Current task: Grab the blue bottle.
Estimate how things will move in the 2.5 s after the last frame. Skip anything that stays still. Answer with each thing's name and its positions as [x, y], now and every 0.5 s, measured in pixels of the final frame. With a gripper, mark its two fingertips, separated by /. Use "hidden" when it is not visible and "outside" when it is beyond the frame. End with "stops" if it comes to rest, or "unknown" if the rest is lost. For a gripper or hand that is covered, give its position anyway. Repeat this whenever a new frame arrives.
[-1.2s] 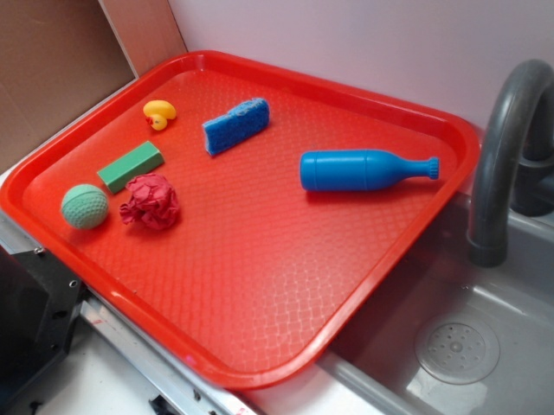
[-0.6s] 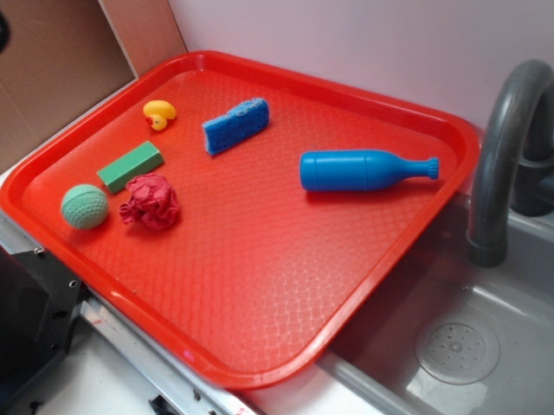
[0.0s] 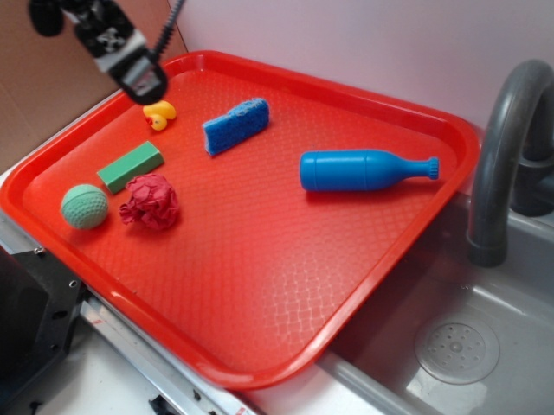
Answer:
blue plastic bottle: [367, 170] [367, 170] [367, 170] [346, 156] [324, 143] [307, 131]
robot's right gripper: [133, 46]/[160, 81] [239, 70]/[256, 120] [306, 117]/[320, 170] [348, 156]/[356, 206] [354, 160]/[364, 201] [263, 102]/[295, 134]

